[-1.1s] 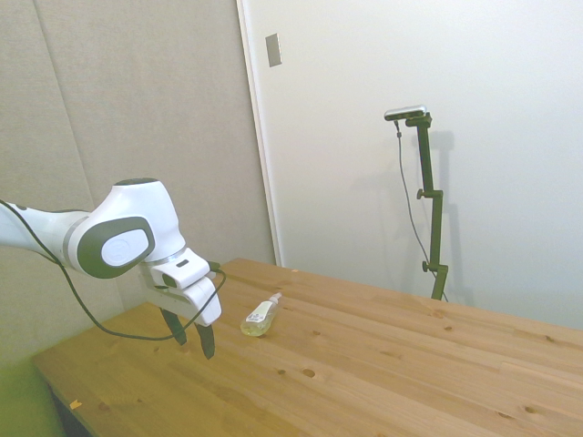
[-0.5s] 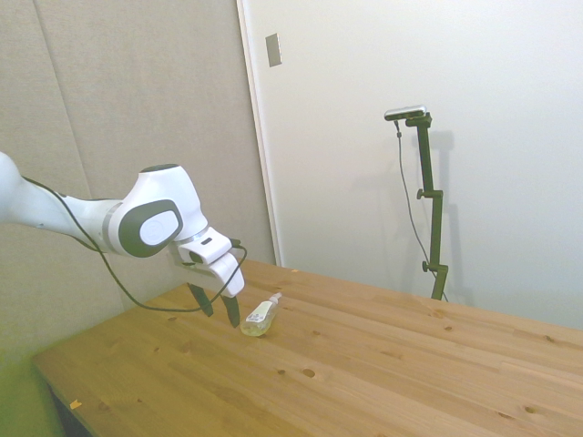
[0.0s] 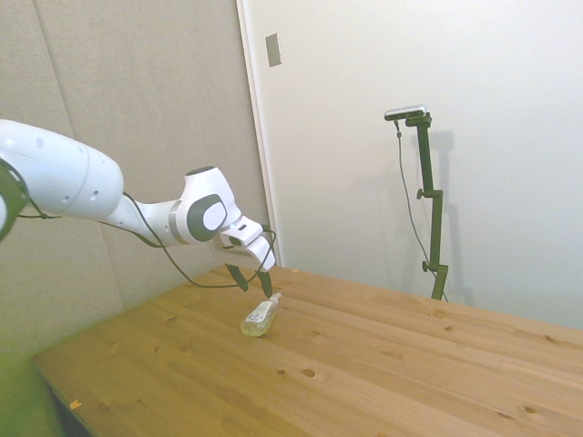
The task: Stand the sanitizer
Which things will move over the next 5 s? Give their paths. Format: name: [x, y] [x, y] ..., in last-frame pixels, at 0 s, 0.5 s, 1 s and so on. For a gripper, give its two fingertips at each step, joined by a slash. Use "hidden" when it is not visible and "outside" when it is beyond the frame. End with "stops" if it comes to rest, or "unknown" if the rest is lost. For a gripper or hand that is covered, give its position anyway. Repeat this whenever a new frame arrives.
clear sanitizer pump bottle: [261, 317] [261, 317] [261, 317] [262, 316] [265, 316] [268, 315] [279, 307] [295, 295] [307, 286] [306, 278] [306, 276]
gripper: [268, 293]/[248, 287] [280, 292]/[260, 287] [286, 300]/[267, 296] [289, 304]/[269, 299] [287, 305]/[275, 301] [285, 305]/[281, 303] [303, 290]/[299, 288] [312, 271]/[309, 269] [313, 259]/[310, 258] [308, 257]/[306, 256] [307, 251]/[305, 249]

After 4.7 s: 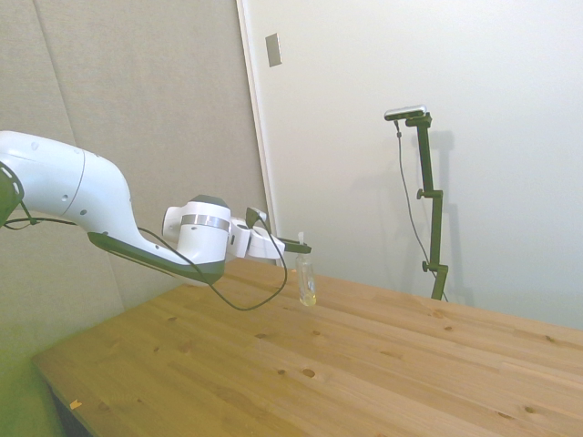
clear sanitizer pump bottle: [305, 274] [307, 278] [316, 282] [323, 286] stops
gripper: [307, 249]/[304, 247] [312, 253]/[309, 252] [323, 257]/[321, 256] [324, 260]/[322, 259] [322, 261]/[319, 259] [320, 263]/[314, 257] [314, 278]/[302, 267] [274, 301]/[257, 291] [253, 301]/[231, 292] [244, 302]/[218, 293] [235, 310]/[208, 304]

